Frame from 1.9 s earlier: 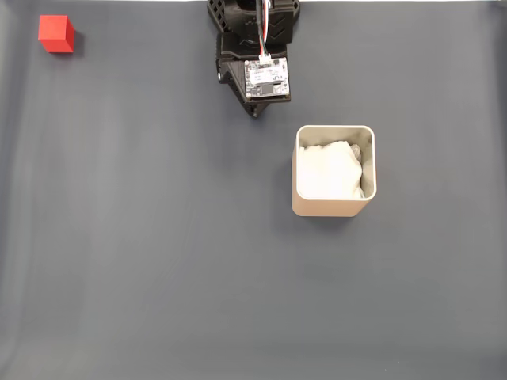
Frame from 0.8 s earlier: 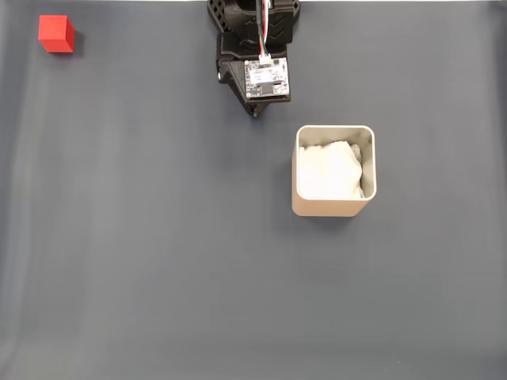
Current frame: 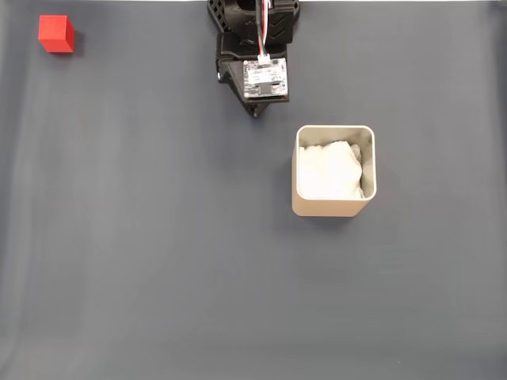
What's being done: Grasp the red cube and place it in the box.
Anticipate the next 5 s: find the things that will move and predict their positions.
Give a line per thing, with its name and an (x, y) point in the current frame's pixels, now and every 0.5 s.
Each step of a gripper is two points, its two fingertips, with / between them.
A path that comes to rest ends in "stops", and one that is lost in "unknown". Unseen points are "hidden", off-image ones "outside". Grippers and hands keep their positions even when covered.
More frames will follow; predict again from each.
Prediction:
black robot gripper: (253, 117)/(257, 117) (252, 142)/(257, 142) (236, 152)/(242, 153) (151, 134)/(156, 138) (75, 99)/(78, 104) (60, 62)/(62, 68) (44, 24)/(45, 32) (44, 5)/(41, 33) (50, 2)/(43, 47) (53, 3)/(45, 56) (44, 8)/(35, 63)

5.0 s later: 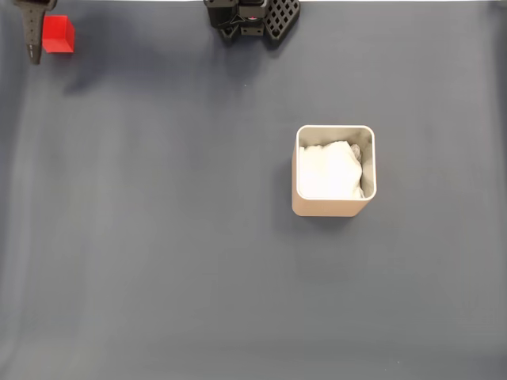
red cube: (56, 34) (56, 34) (56, 34) (58, 29) (60, 23) (62, 26) (64, 43) (67, 77) (108, 120) (173, 142) (243, 150)
black robot gripper: (44, 8)/(35, 63) (44, 11)/(33, 66) (54, 19)/(45, 66) (58, 16)/(52, 55) (63, 13)/(60, 43) (66, 18)/(67, 43) (68, 35)/(73, 60) (66, 72)/(83, 95) (98, 119)/(129, 137) (157, 144)/(196, 153) (224, 155)/(265, 155)

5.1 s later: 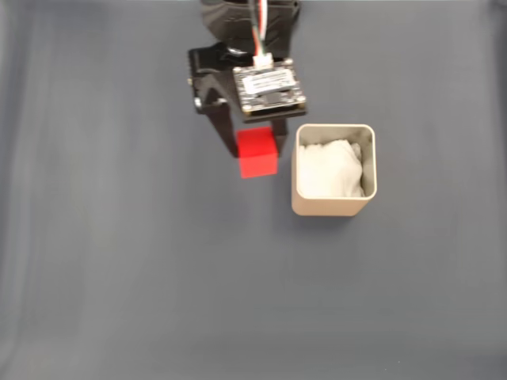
red cube: (257, 152) (295, 151) (322, 147) (334, 144) (333, 145) (329, 152) (327, 163) (327, 168) stops
black robot gripper: (237, 157)/(279, 155) (275, 158)/(316, 152) (302, 155)/(341, 145) (314, 153)/(352, 141) (313, 153)/(351, 142) (309, 156)/(353, 143) (307, 159)/(366, 141) (307, 162)/(380, 136) (301, 164)/(376, 136) (270, 158)/(303, 148) (250, 151)/(258, 152)

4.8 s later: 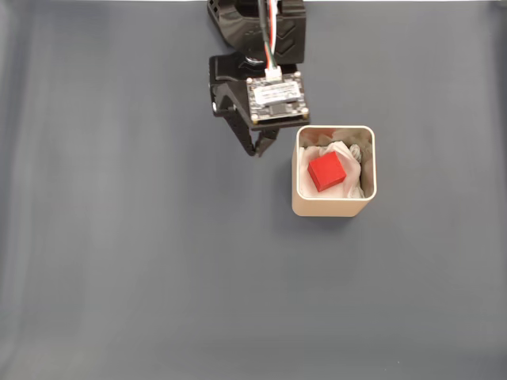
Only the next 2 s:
black robot gripper: (252, 155)/(260, 156) (248, 144)/(254, 145) (243, 133)/(249, 134) (239, 122)/(243, 123) (244, 117)/(248, 118)

